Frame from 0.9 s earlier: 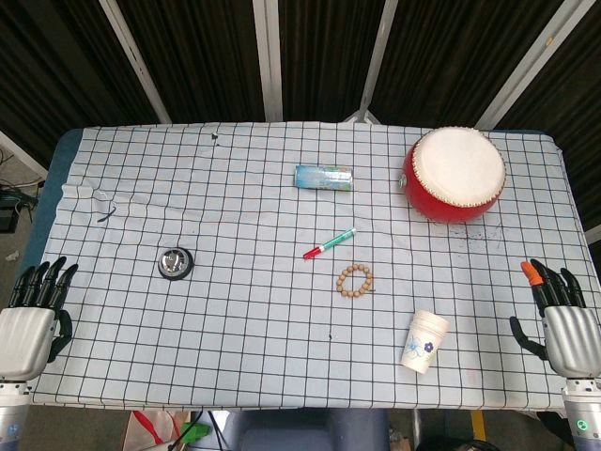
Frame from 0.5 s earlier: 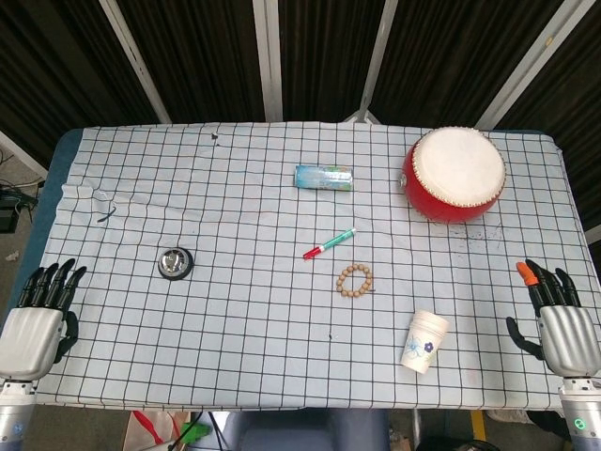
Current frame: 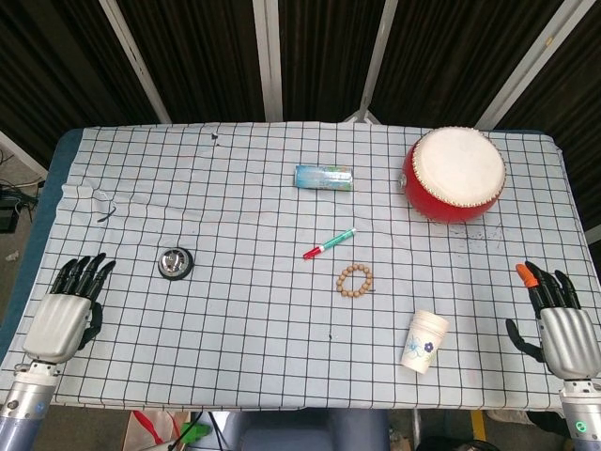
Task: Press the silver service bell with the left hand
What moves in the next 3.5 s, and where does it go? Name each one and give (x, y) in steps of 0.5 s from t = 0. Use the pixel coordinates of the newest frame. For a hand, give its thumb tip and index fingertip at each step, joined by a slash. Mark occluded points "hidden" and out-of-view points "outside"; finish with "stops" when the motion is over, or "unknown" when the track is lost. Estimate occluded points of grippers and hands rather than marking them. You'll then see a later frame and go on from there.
left hand: (96, 303)/(115, 261) (147, 275)/(165, 242) (183, 255)/(197, 228) (189, 261)/(204, 234) (191, 265)/(205, 238) (191, 262)/(205, 235) (165, 263)/(182, 229) (82, 303)/(97, 257)

